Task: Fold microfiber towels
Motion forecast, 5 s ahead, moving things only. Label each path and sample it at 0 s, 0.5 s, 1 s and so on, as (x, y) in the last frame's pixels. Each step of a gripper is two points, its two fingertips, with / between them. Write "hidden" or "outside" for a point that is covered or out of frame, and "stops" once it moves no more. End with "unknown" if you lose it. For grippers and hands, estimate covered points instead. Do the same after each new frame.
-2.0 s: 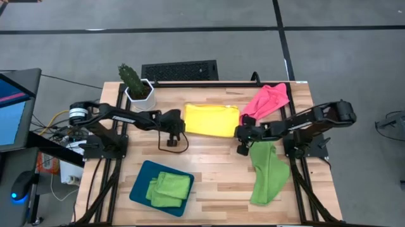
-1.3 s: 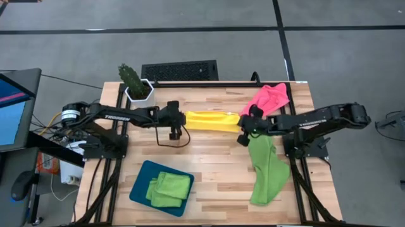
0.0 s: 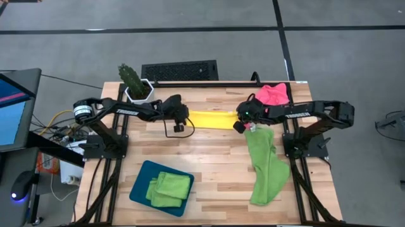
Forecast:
robot's left gripper: (188, 111)/(188, 115) (190, 103)/(193, 111) (197, 115)/(198, 117) (195, 118)/(195, 119) (198, 113)/(198, 114) (196, 116)/(196, 117) (196, 115)/(196, 116) (212, 125)/(213, 125) (217, 129)/(217, 129) (216, 126)/(216, 126) (211, 124)/(211, 124)
robot's right gripper: (237, 115)/(239, 113) (236, 111)/(240, 106) (235, 117)/(237, 114) (237, 118)/(239, 115) (231, 116)/(233, 113) (227, 126)/(229, 123) (227, 124)/(228, 120) (227, 125)/(229, 122) (227, 127)/(229, 124) (231, 123)/(234, 119) (232, 125)/(235, 122)

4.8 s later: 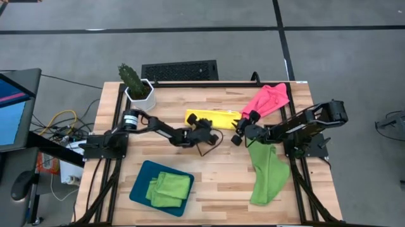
yellow microfiber towel: (213, 119) (213, 122) (205, 124) (197, 126) (195, 126) (196, 126) (196, 126) (196, 126) (197, 125) stops
robot's left gripper: (212, 122)/(212, 122) (209, 128)/(209, 128) (199, 130)/(199, 130) (196, 126)/(196, 126) (195, 119)/(195, 119) (194, 119)/(194, 119) (196, 123)/(196, 123) (195, 132)/(195, 132) (197, 133)/(197, 133) (197, 133)/(197, 133) (201, 137)/(201, 137)
robot's right gripper: (232, 123)/(234, 120) (232, 131)/(233, 127) (231, 130)/(233, 127) (223, 132)/(224, 128) (217, 125)/(218, 122) (217, 122)/(218, 118) (219, 128)/(221, 124) (215, 133)/(217, 129) (218, 138)/(219, 133) (220, 140)/(222, 132) (222, 137)/(223, 135)

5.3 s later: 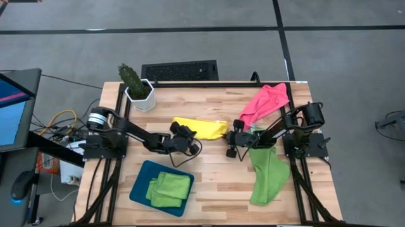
yellow microfiber towel: (200, 129) (201, 128) (200, 128) (197, 127) (198, 128) (196, 130) (194, 131) (192, 131) (189, 132) stops
robot's left gripper: (197, 132)/(197, 132) (199, 135)/(199, 135) (202, 137)/(202, 137) (198, 132)/(198, 132) (202, 137)/(202, 137) (203, 137)/(203, 137) (185, 132)/(185, 132) (172, 133)/(172, 133) (173, 133)/(173, 133) (173, 132)/(173, 132) (174, 128)/(174, 128)
robot's right gripper: (222, 136)/(222, 135) (223, 134)/(223, 133) (218, 136)/(219, 135) (214, 133)/(214, 132) (214, 134)/(214, 133) (208, 133)/(208, 132) (206, 132)/(206, 131) (196, 135)/(196, 134) (190, 132)/(190, 129) (186, 128)/(187, 119) (189, 132)/(191, 122)

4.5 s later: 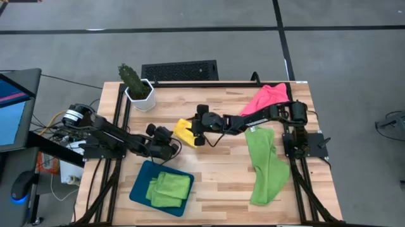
robot's left gripper: (173, 132)/(173, 132) (174, 128)/(174, 128) (190, 131)/(190, 131) (183, 127)/(183, 127) (175, 127)/(175, 127) (178, 119)/(178, 119) (190, 125)/(190, 125) stops
robot's right gripper: (186, 128)/(187, 119) (189, 132)/(191, 122) (193, 133)/(196, 124) (192, 135)/(195, 127) (193, 138)/(195, 131) (190, 136)/(192, 130) (190, 140)/(192, 135) (193, 142)/(194, 137) (191, 141)/(192, 137) (196, 127)/(197, 123) (199, 123)/(201, 119)

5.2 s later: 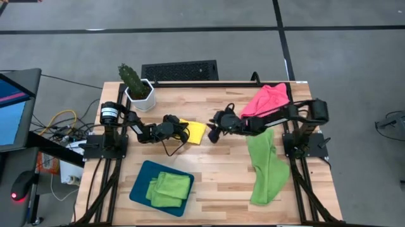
yellow microfiber towel: (191, 131) (192, 132) (192, 133) (190, 133) (185, 138) (175, 151) (165, 164) (155, 174) (161, 183) (165, 184) (167, 183)
robot's left gripper: (188, 125)/(188, 125) (190, 127)/(190, 127) (190, 127)/(190, 127) (190, 126)/(190, 126) (173, 119)/(173, 119) (151, 114)/(151, 114) (149, 113)/(149, 113) (150, 114)/(150, 114) stops
robot's right gripper: (206, 125)/(209, 121) (204, 135)/(211, 131) (193, 136)/(200, 133) (196, 138)/(198, 137) (191, 137)/(192, 137) (171, 145)/(172, 145) (173, 164)/(174, 163) (160, 177)/(160, 176) (169, 187)/(170, 187) (171, 188)/(177, 185) (180, 189)/(187, 183)

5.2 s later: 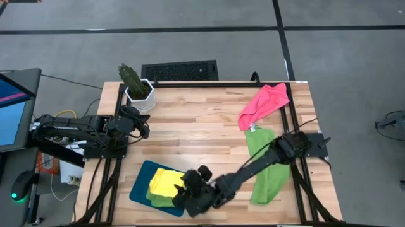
robot's left gripper: (151, 116)/(151, 116) (151, 116)/(151, 116) (151, 117)/(151, 117) (161, 118)/(161, 118) (183, 118)/(184, 122) (202, 113)/(203, 119) (201, 114)/(201, 121) (201, 120)/(200, 127) (212, 117)/(211, 124) (219, 126)/(218, 133) (219, 126)/(218, 133)
robot's right gripper: (175, 185)/(182, 178) (163, 189)/(166, 183) (161, 188)/(163, 182) (205, 154)/(208, 150) (237, 134)/(241, 130) (251, 129)/(255, 123) (241, 129)/(246, 121) (235, 123)/(235, 123) (256, 112)/(262, 107) (256, 120)/(262, 113) (253, 126)/(255, 118)

